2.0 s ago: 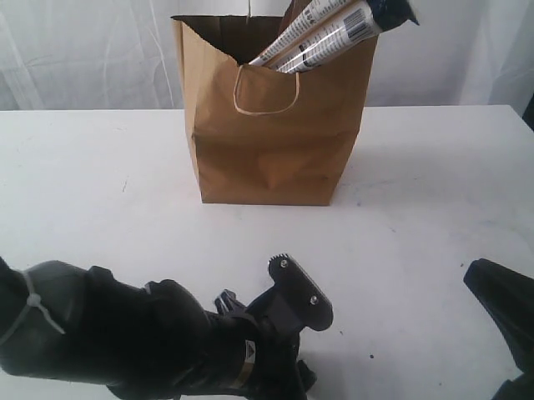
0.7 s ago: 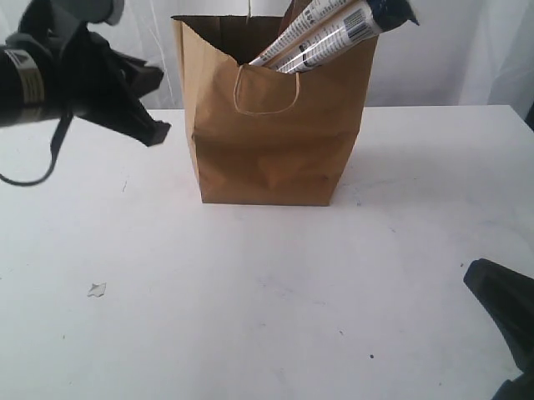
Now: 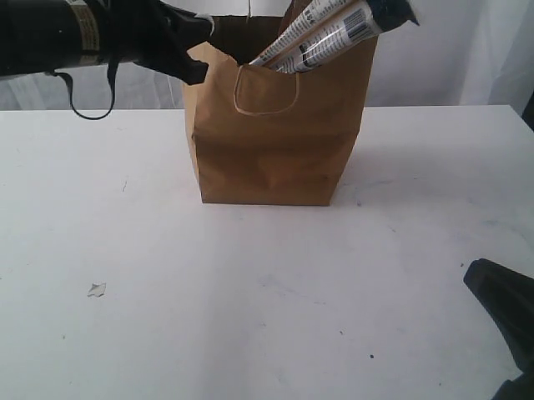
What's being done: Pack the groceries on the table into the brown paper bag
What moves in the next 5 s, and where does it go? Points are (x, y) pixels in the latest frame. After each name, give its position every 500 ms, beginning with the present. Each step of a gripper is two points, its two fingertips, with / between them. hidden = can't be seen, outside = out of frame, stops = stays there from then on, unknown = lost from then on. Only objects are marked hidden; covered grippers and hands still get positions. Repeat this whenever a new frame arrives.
small white item: (203, 25) (232, 20) hidden hidden hidden hidden hidden hidden hidden hidden hidden
robot's left gripper: (201, 24)/(210, 28) (228, 13)/(237, 18) (244, 8)/(272, 28) (244, 4)/(275, 27) outside/(246, 21) (182, 5)/(211, 29) (126, 30)/(144, 40) (87, 118)/(91, 119) (95, 133)/(98, 132) outside outside

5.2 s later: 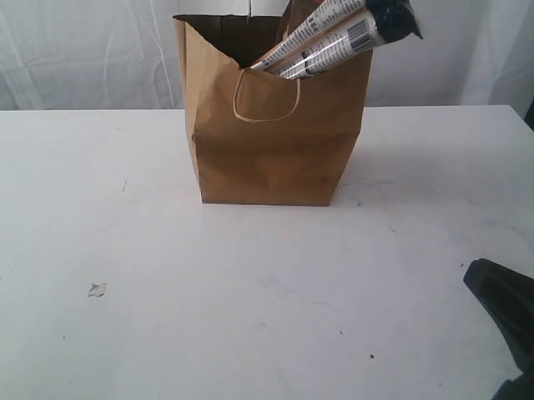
robot's right gripper: (469, 271)/(469, 271) (469, 271)/(469, 271) (469, 271)/(469, 271) (469, 271)/(469, 271) (510, 289)/(510, 289) outside outside outside stops

